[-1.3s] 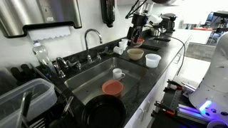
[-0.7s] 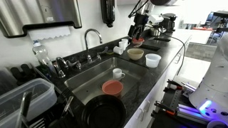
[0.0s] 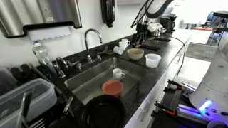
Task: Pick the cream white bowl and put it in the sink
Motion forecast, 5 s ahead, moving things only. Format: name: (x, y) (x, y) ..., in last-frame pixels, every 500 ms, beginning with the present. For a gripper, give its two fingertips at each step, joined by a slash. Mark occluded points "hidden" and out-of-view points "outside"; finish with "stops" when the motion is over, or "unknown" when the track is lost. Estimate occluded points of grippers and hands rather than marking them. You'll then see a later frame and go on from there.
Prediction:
cream white bowl: (135, 54) (135, 54) (135, 54) (135, 54) (136, 54) (135, 53) (133, 52) (128, 51) (125, 54) (120, 59) (118, 61)
gripper: (140, 44)/(134, 47) (140, 44)/(134, 47) (140, 49)/(135, 52) (137, 52)/(132, 56) (133, 53)/(130, 56) (130, 55)/(130, 55) (129, 54)/(128, 54) (123, 53)/(123, 53) (123, 57)/(123, 57) (118, 62)/(117, 62) (116, 64)/(116, 64)

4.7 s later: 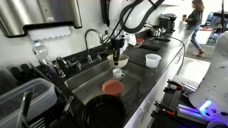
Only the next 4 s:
cream white bowl: (118, 61) (117, 61) (105, 64) (92, 70) (87, 79) (88, 86) (89, 88) (90, 91) (90, 91)
gripper: (116, 64)/(116, 64) (116, 64)/(116, 64) (104, 67)/(104, 68) (93, 75)/(93, 76) (89, 84)/(89, 84) (90, 91)/(90, 91) (91, 93)/(91, 94) (91, 91)/(93, 95) (83, 80)/(86, 88)

